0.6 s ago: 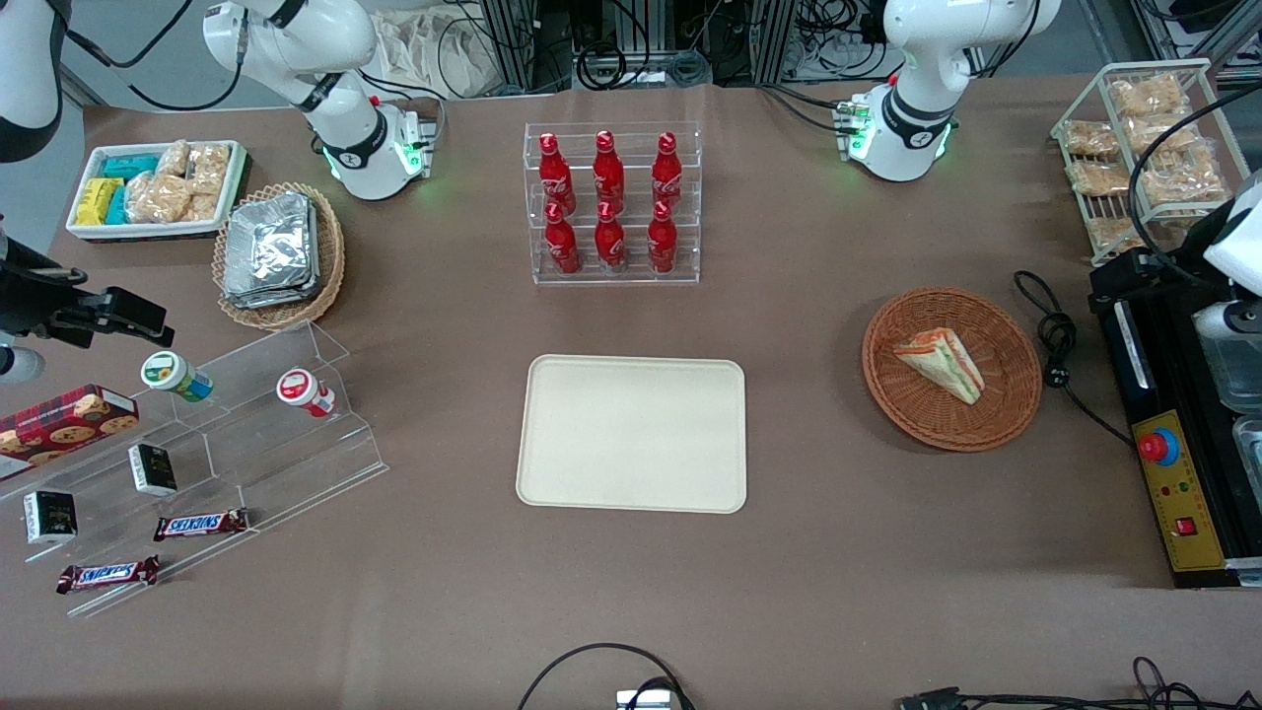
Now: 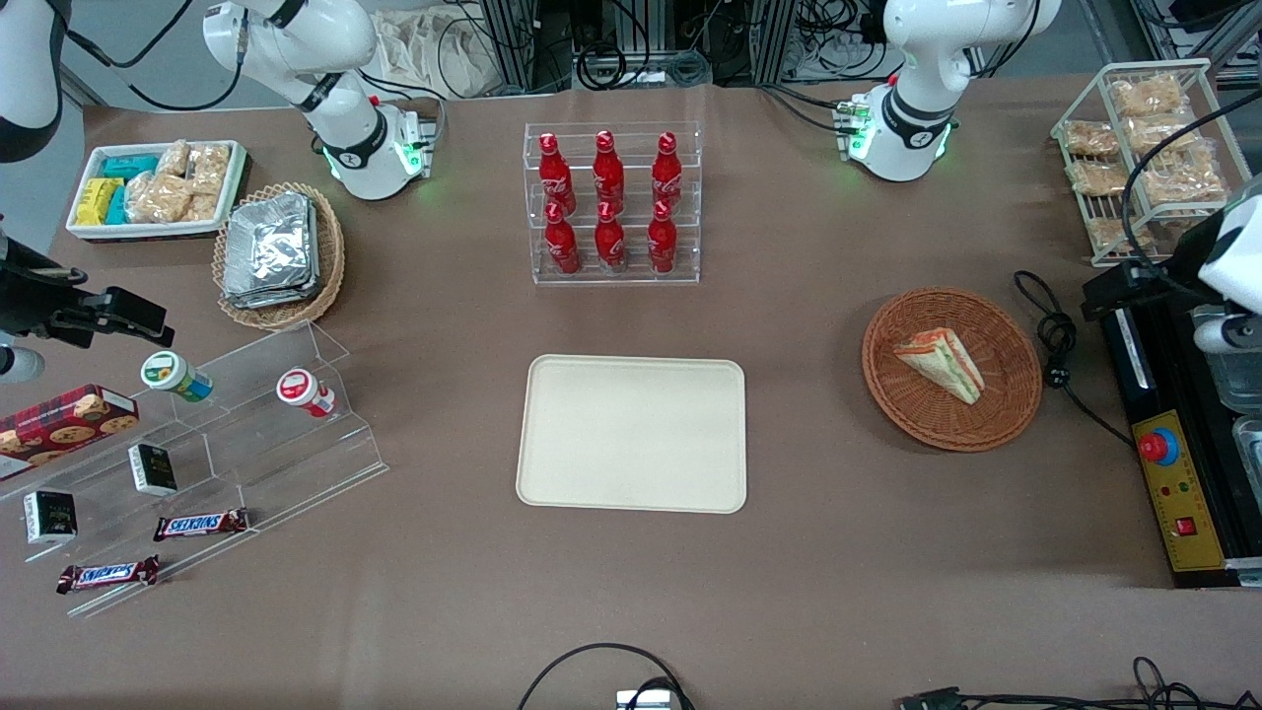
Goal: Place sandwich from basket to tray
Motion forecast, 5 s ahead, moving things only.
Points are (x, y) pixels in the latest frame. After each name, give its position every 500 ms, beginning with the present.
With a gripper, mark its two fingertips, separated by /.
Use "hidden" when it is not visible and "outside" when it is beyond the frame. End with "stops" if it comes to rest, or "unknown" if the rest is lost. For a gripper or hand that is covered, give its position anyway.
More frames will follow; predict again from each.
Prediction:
triangular sandwich: (943, 363) (943, 363) (943, 363) (943, 363) (943, 363) (943, 363) (943, 363) (948, 363) (958, 363) (918, 362) (865, 360)
gripper: (1086, 314)/(1168, 306) (1023, 348)/(1089, 325) (988, 355)/(1038, 321) (962, 363)/(1001, 326) (940, 360)/(972, 324) (931, 367)/(962, 332) (925, 370)/(954, 336) (926, 362)/(938, 349) (945, 344)/(956, 339) (935, 338)/(948, 338) (872, 335)/(884, 337)

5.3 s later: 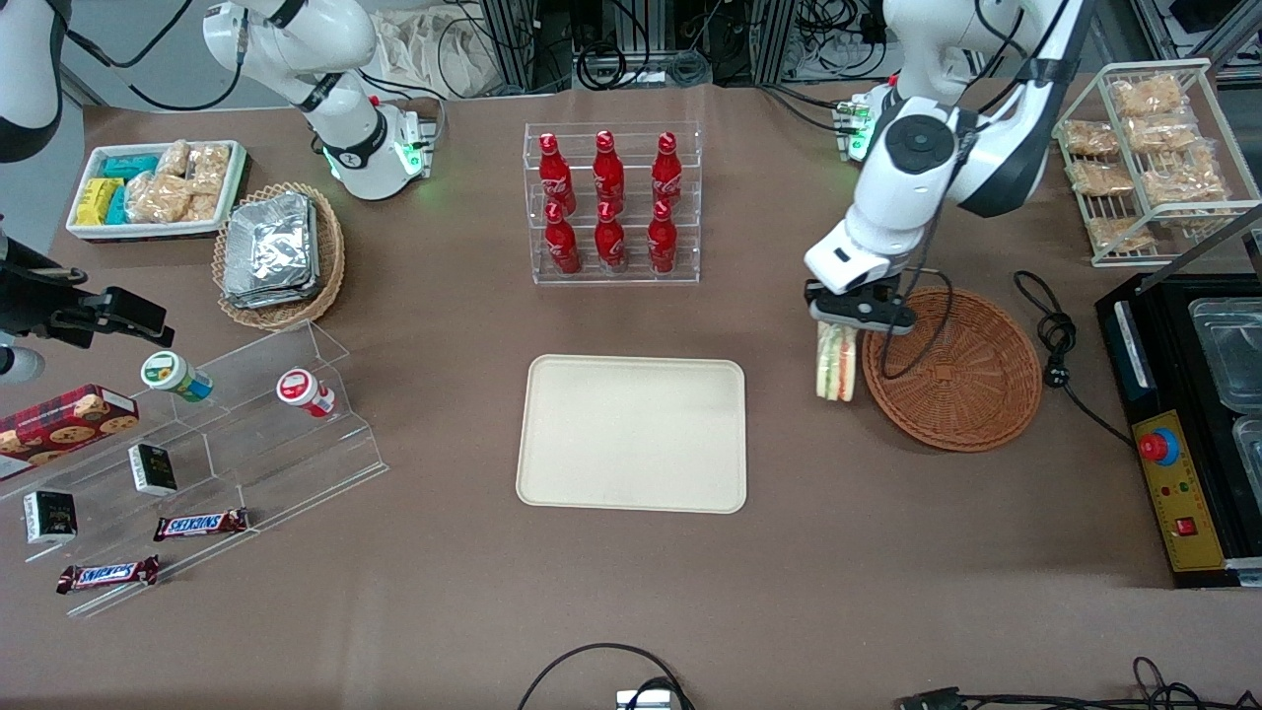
triangular sandwich: (836, 359) (789, 384) (742, 410) (711, 425) (704, 414) stops
gripper: (830, 331)/(842, 333) (743, 378)/(755, 379) (710, 400)/(722, 401) (705, 398)/(716, 399) (701, 394)/(711, 395) (684, 393)/(726, 395) (681, 396)/(735, 396) (730, 408)/(791, 397) (812, 414)/(878, 393) (886, 405)/(956, 382) (983, 362)/(1059, 343)

